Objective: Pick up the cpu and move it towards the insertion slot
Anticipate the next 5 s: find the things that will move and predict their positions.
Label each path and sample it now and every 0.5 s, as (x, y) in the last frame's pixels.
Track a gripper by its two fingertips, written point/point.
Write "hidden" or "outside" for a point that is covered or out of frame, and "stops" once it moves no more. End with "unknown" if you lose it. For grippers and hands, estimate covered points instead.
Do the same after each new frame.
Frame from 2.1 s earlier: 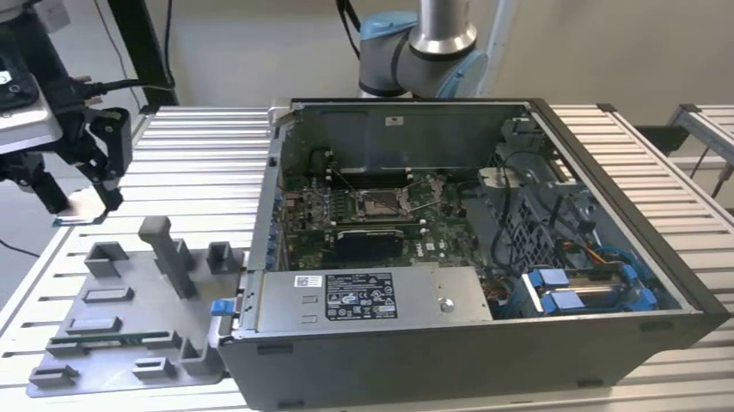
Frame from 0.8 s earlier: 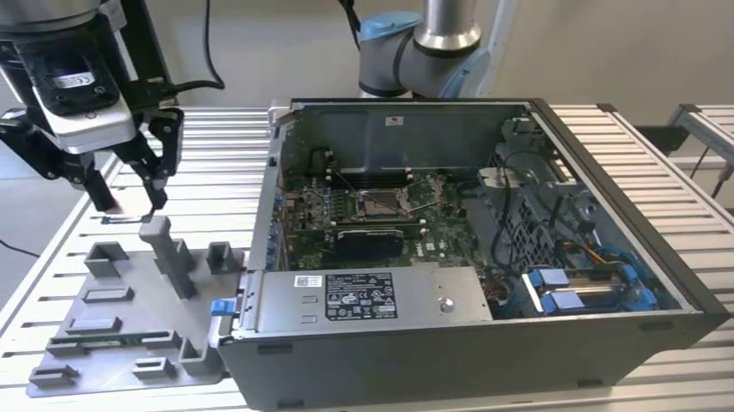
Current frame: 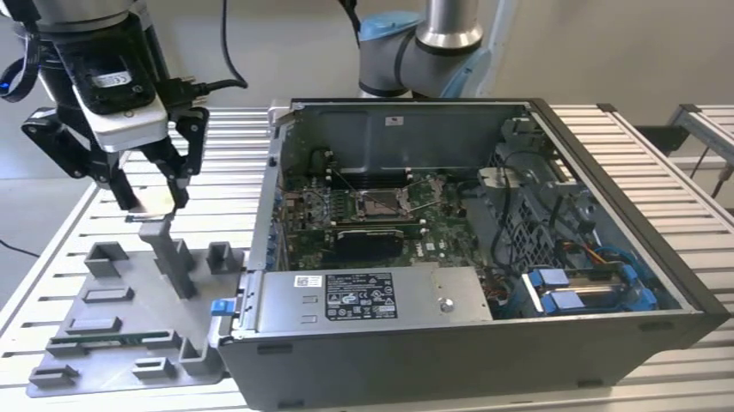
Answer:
square CPU chip: (151, 204) (166, 203) (181, 202) (195, 202) (212, 201) (222, 201) (229, 201) (237, 201) (252, 199) (270, 198) (287, 197)
gripper: (155, 207)/(155, 207) (166, 206)/(166, 206) (178, 206)/(178, 206) (193, 205)/(193, 205) (212, 205)/(212, 205) (229, 204)/(229, 204) (230, 204)/(230, 204) (233, 204)/(233, 204) (251, 203)/(251, 203) (268, 202)/(268, 202) (284, 201)/(284, 201)

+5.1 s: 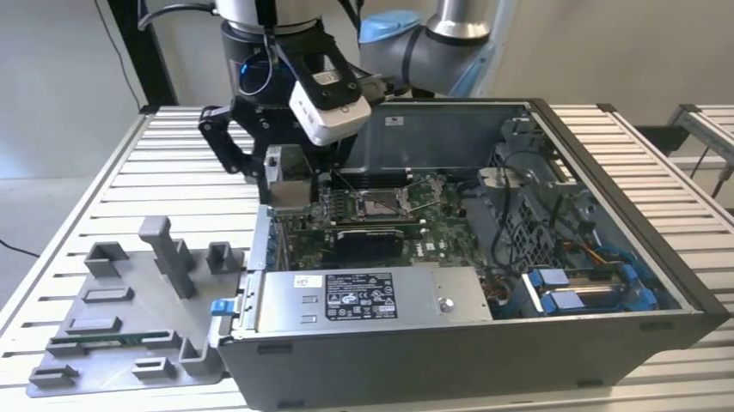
square CPU chip: (290, 197) (306, 196) (325, 195) (351, 193) (369, 192) (386, 191) (397, 189) (399, 189) (398, 184) (397, 175) (395, 168)
gripper: (287, 201)/(287, 201) (305, 200)/(305, 200) (326, 199)/(326, 199) (347, 198)/(347, 198) (367, 196)/(367, 196) (384, 195)/(384, 195) (397, 194)/(397, 194) (398, 193)/(398, 193) (397, 190)/(397, 190) (395, 181)/(395, 181) (393, 173)/(393, 173)

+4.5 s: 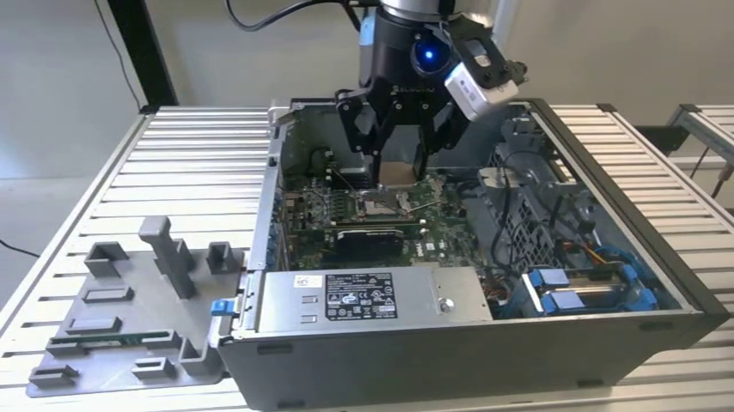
square CPU chip: (397, 175) (395, 168) (394, 162) (392, 157) (391, 153) (389, 149) (389, 146) (388, 143) (387, 138) (387, 134) (388, 131)
gripper: (395, 181)/(395, 181) (393, 173)/(393, 173) (391, 166)/(391, 166) (390, 160)/(390, 160) (389, 156)/(389, 156) (388, 154)/(388, 154) (387, 152)/(387, 152) (386, 148)/(386, 148) (385, 143)/(385, 143) (383, 137)/(383, 137) (385, 134)/(385, 134)

